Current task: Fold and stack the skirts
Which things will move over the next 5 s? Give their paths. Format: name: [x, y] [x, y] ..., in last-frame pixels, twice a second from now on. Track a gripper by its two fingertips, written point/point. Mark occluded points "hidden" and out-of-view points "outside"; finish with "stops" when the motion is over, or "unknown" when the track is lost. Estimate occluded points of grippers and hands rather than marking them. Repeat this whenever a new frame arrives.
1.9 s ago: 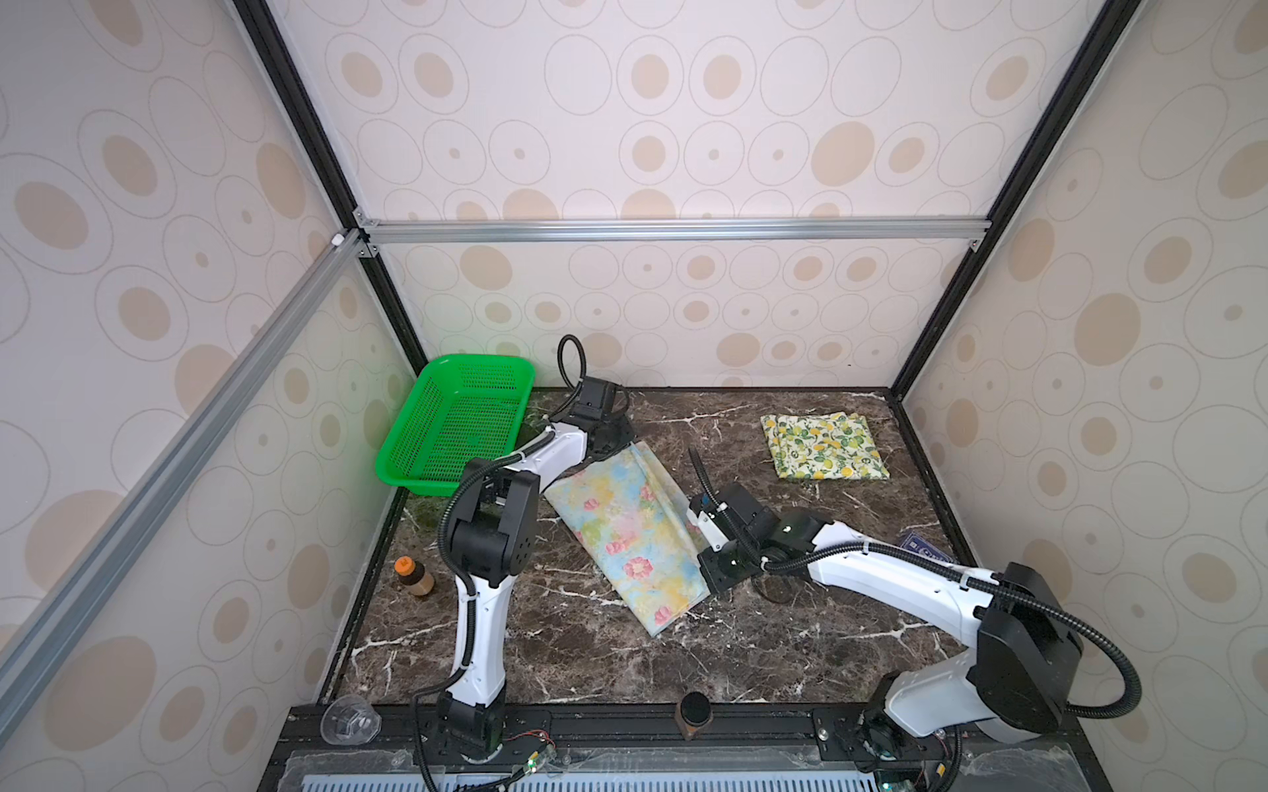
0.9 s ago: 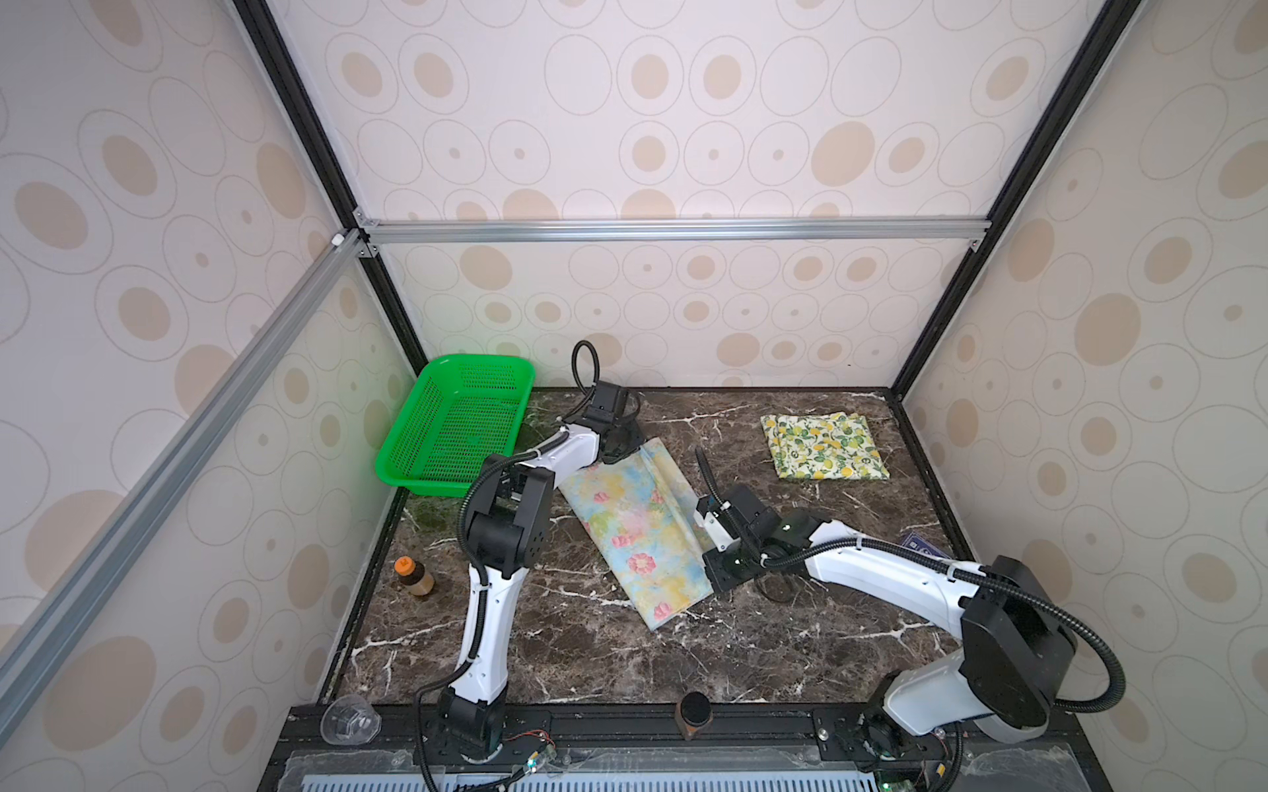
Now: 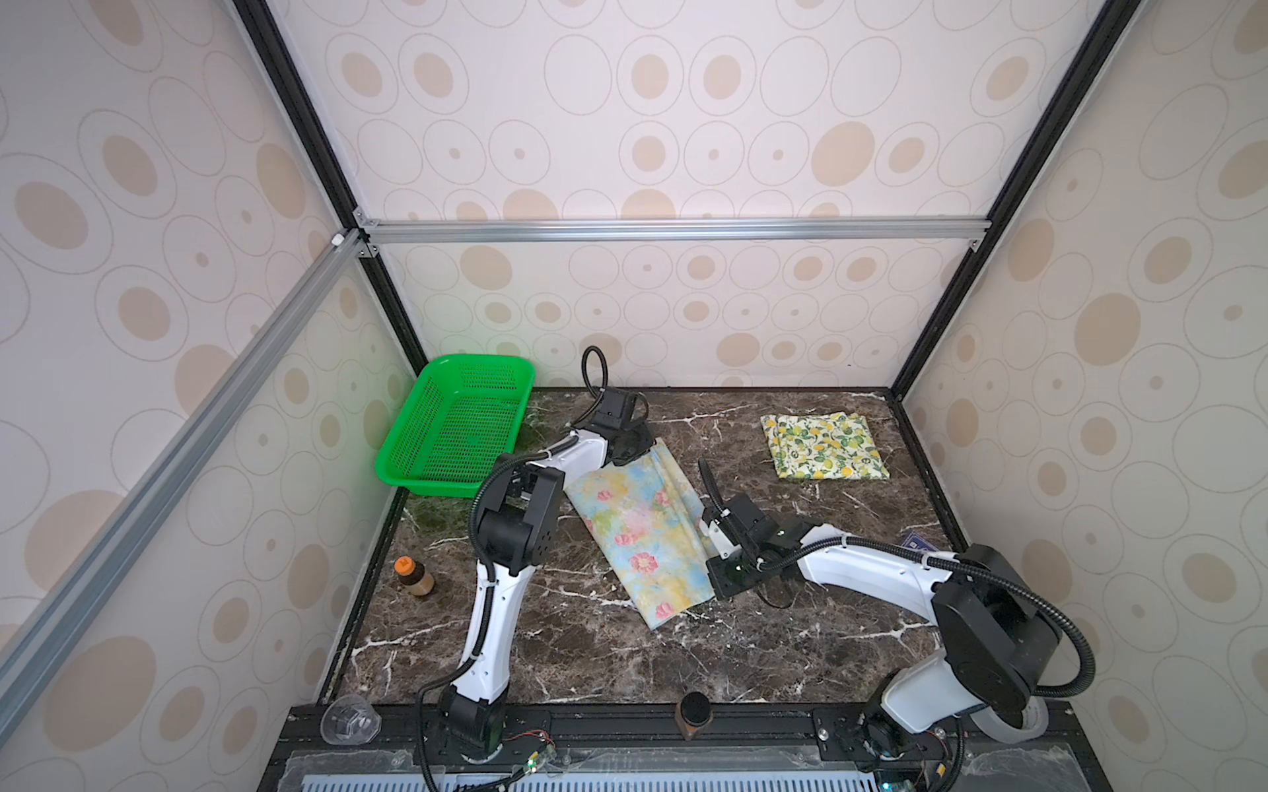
left gripper: [648, 444]/[654, 449] [648, 444]/[654, 449] [649, 444]/[654, 448] [652, 442]/[656, 446] [655, 438]/[659, 442] [660, 435]/[664, 439] [666, 432]/[670, 436] [663, 432]/[671, 440] [648, 451]/[658, 463] [624, 489]/[633, 503] [608, 522]/[614, 538]
right gripper: [715, 594]/[719, 598] [715, 592]/[719, 596] [715, 591]/[719, 595] [715, 590]/[719, 594] [715, 590]/[719, 594] [715, 590]/[719, 594] [716, 590]/[720, 594] [722, 582]/[726, 587] [722, 576]/[727, 584] stops

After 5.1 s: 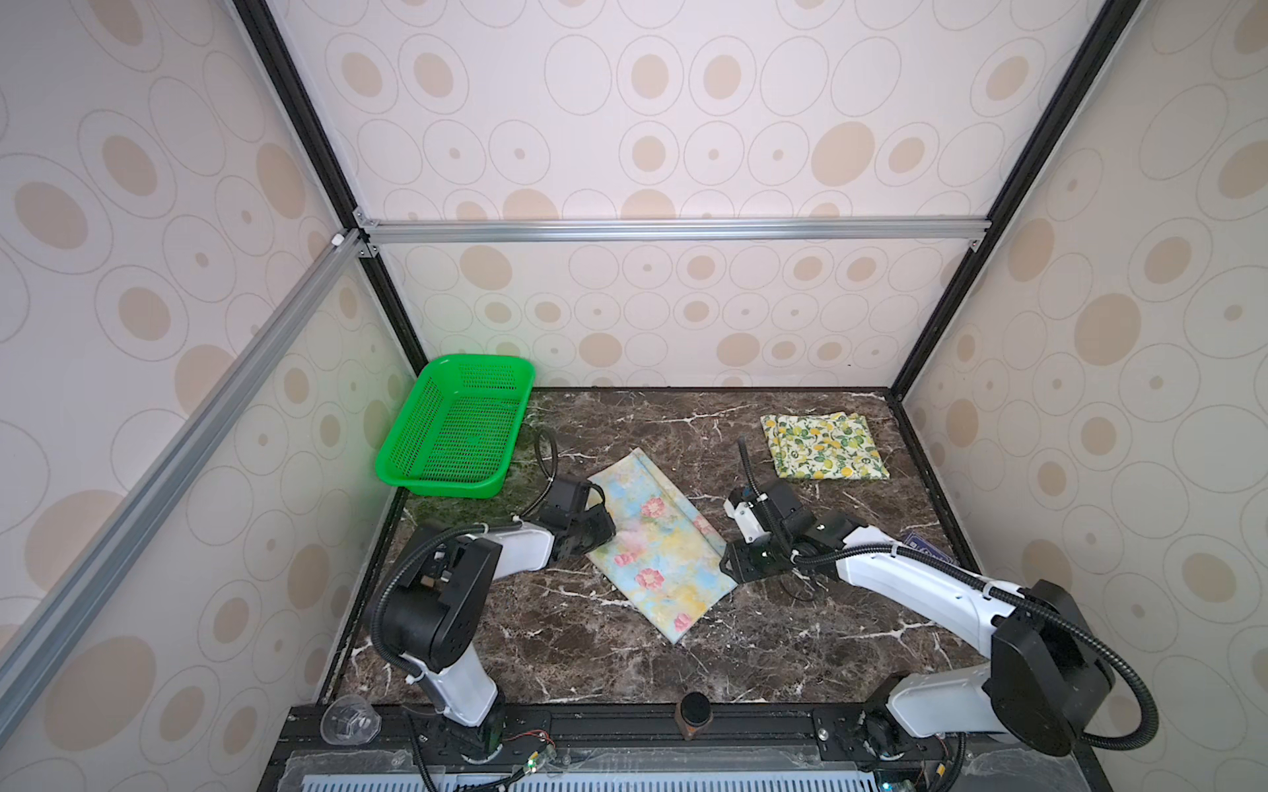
left gripper: [604, 529]/[610, 544] [610, 465]/[624, 475] [628, 461]/[642, 465] [628, 457]/[642, 461] [628, 465]/[642, 469] [628, 469]/[640, 473] [631, 469]/[637, 473] [632, 469]/[636, 471] [630, 467]/[634, 469] [628, 438]/[632, 440] [636, 434]/[640, 436]

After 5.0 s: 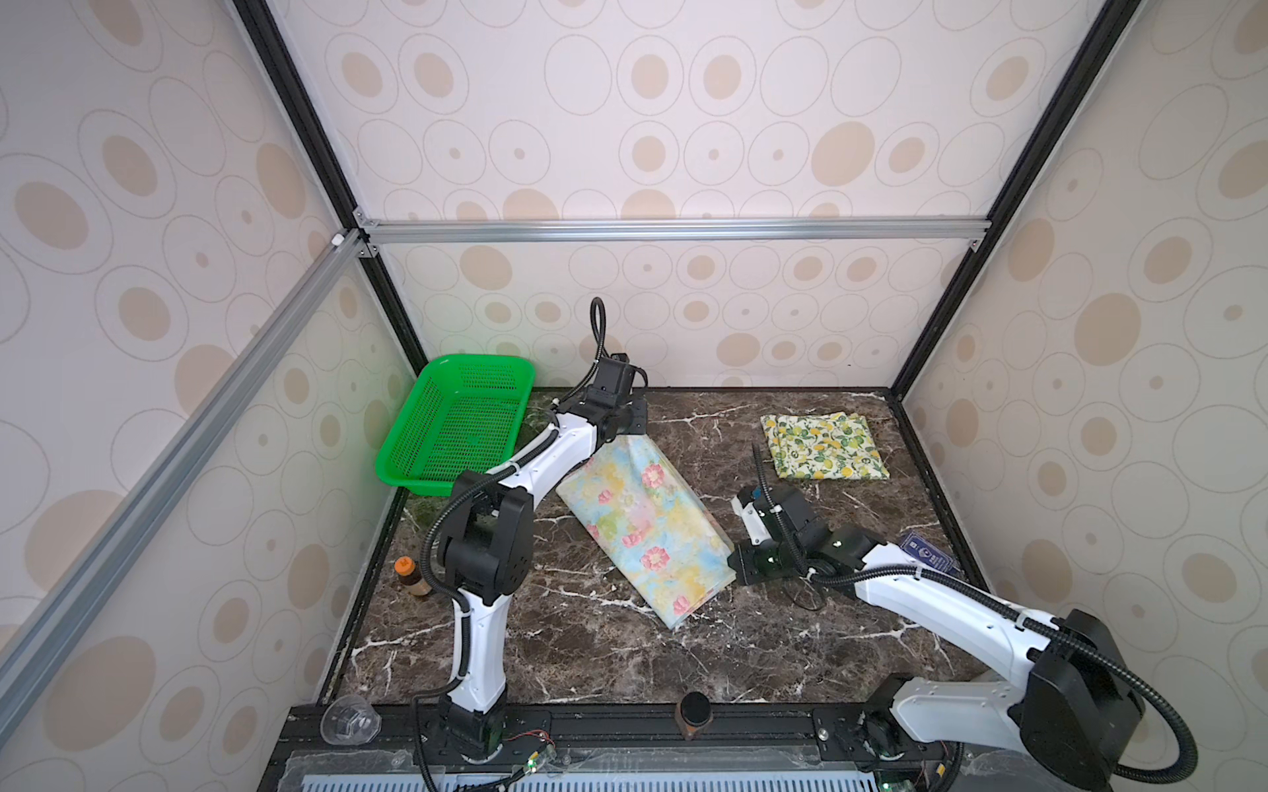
left gripper: [636, 434]/[640, 436] [642, 441]/[646, 443] [648, 447]/[652, 449] [643, 442]/[657, 446] [638, 456]/[652, 460] [641, 462]/[655, 466] [643, 469]/[657, 473] [645, 476]/[659, 480] [638, 485]/[652, 489] stops

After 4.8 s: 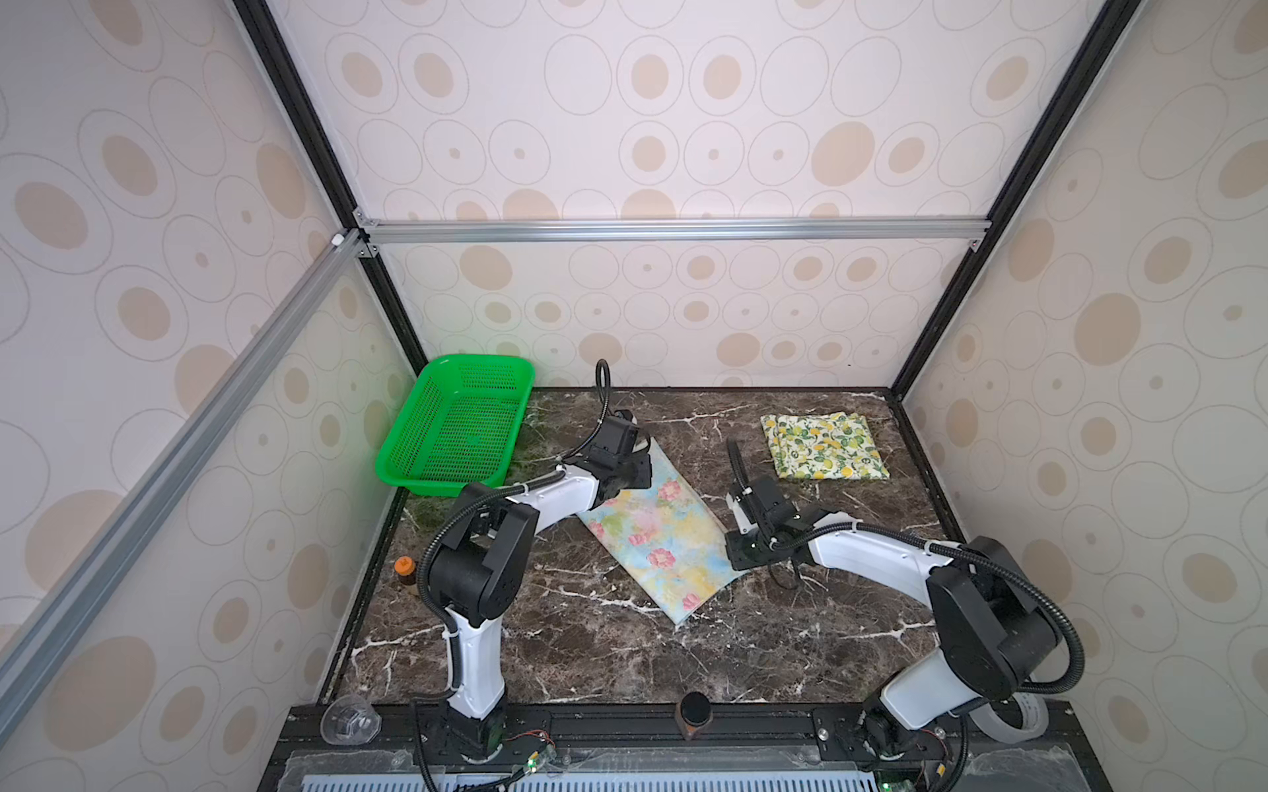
left gripper: [636, 487]/[650, 491] [636, 487]/[650, 491] [636, 487]/[650, 491] [636, 487]/[650, 491] [636, 488]/[650, 492] [635, 492]/[648, 496] [628, 504]/[641, 508] [623, 514]/[632, 518] [620, 525]/[626, 530] [615, 547]/[621, 553] [636, 531]/[644, 538]
right gripper: [729, 564]/[737, 572] [731, 566]/[739, 576] [733, 567]/[739, 575] [734, 565]/[738, 571] [733, 557]/[739, 564] [728, 559]/[737, 569] [717, 570]/[725, 578] [719, 559]/[725, 565] [723, 536]/[729, 542] [721, 519]/[727, 525] [726, 520]/[735, 530]

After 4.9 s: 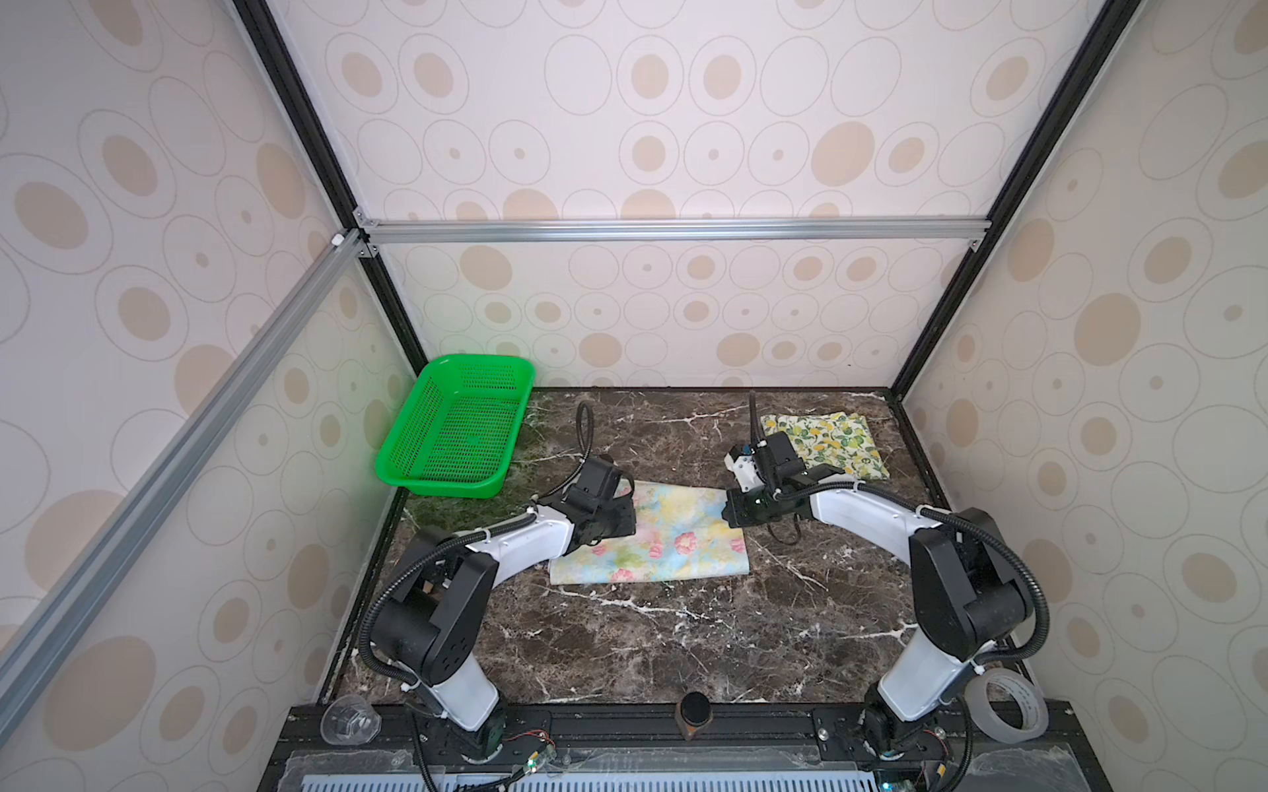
pastel floral skirt: [650, 531] [650, 531] [650, 531] [651, 531] [652, 531] [654, 533] [657, 536] [671, 537] [692, 533] [708, 532] [713, 534]
left gripper: [624, 531]/[632, 539] [684, 531]/[690, 537] [706, 533]/[712, 539] [708, 535]/[714, 541] [709, 535]/[715, 541] [705, 531]/[711, 537] [701, 526]/[707, 534] [661, 523]/[669, 533] [661, 542]/[665, 555] [675, 559]/[677, 572] [693, 565]/[695, 577]
right gripper: [723, 519]/[731, 529] [739, 525]/[749, 536] [738, 528]/[747, 539] [729, 525]/[736, 535] [722, 521]/[727, 529] [723, 522]/[728, 529] [725, 524]/[729, 529] [737, 516]/[741, 520] [750, 504]/[754, 508] stops

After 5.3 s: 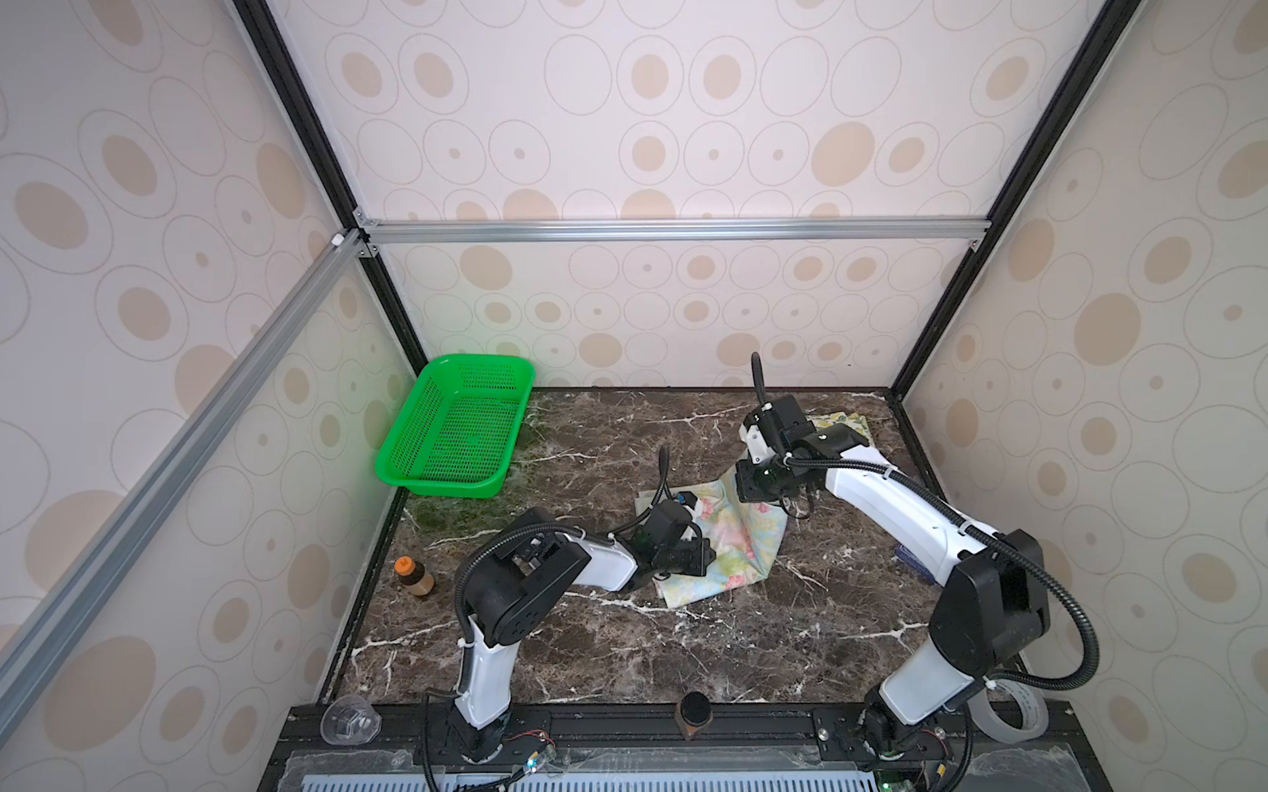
left gripper: [701, 566]/[703, 578] [700, 564]/[702, 576] [693, 547]/[695, 559] [712, 522]/[714, 534] [703, 505]/[705, 516] [700, 504]/[702, 515] [709, 510]/[710, 522] [704, 517]/[704, 529] [684, 525]/[682, 537] [684, 542]/[682, 555] [690, 564]/[688, 578]
right gripper: [739, 499]/[743, 503] [726, 503]/[730, 507] [730, 503]/[734, 507] [733, 502]/[737, 505] [736, 506]/[740, 510] [737, 507]/[741, 511] [737, 507]/[741, 511] [743, 503]/[747, 507] [755, 495]/[759, 499] [736, 503]/[740, 507] [707, 516]/[711, 520]

